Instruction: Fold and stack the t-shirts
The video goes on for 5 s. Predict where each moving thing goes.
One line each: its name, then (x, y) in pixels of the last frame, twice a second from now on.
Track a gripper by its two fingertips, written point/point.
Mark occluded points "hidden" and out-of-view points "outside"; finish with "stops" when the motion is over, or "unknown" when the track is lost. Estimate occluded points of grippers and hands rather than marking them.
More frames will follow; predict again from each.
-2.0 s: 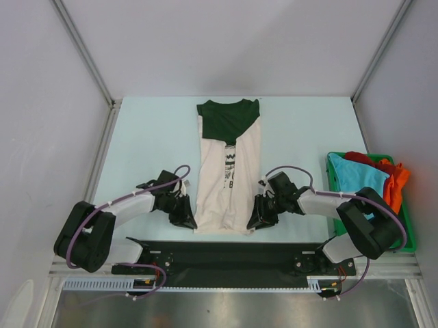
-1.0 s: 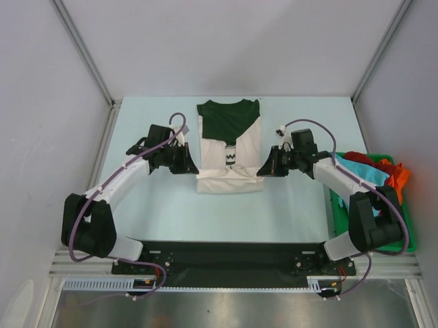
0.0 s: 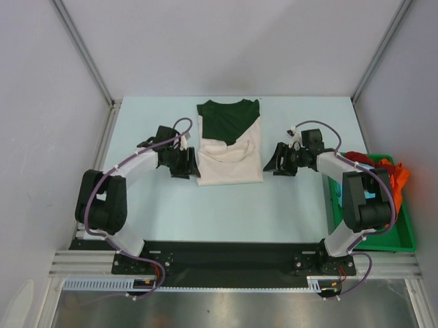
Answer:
cream and dark green t-shirt: (229, 143) (229, 143) (229, 143) (230, 141) (232, 142) (233, 150) (233, 151) (233, 143) stops
robot's left gripper: (190, 177)/(200, 176) (194, 185)/(204, 182) (198, 185)/(204, 183) (203, 182)/(203, 182) (203, 169)/(203, 169) (198, 172)/(198, 172) (198, 182)/(198, 182) (206, 128)/(207, 128) (189, 134)/(204, 136) (193, 144)/(206, 145) (203, 145)/(209, 144)
robot's right gripper: (264, 169)/(273, 173) (261, 177)/(269, 181) (258, 179)/(264, 182) (260, 177)/(260, 177) (266, 166)/(266, 166) (268, 171)/(268, 171) (268, 182)/(268, 182) (256, 126)/(262, 128) (257, 125)/(266, 128) (254, 138)/(262, 141) (254, 144)/(263, 146)

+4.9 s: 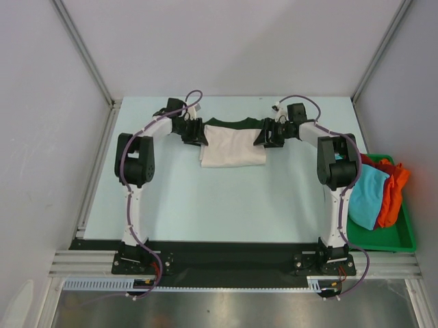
cream and dark green t-shirt: (233, 143) (233, 143) (204, 141) (166, 136) (143, 132) (138, 131) (134, 130) (131, 129) (129, 129) stops
robot's left gripper: (202, 145)/(208, 144) (207, 145)/(207, 145) (176, 142)/(176, 142) (137, 136)/(137, 136) (116, 127)/(116, 127) (111, 129)/(111, 129) (107, 126)/(107, 126) (105, 125)/(105, 125) (104, 124)/(104, 124) (101, 125)/(101, 125) (98, 126)/(105, 129)
robot's right gripper: (254, 144)/(263, 146) (257, 143)/(266, 144) (276, 124)/(286, 124) (278, 126)/(288, 126) (268, 130)/(278, 130) (263, 129)/(274, 129) (261, 129)/(273, 128) (261, 129)/(272, 128) (259, 130)/(270, 128) (257, 132)/(269, 131) (254, 134)/(266, 131)

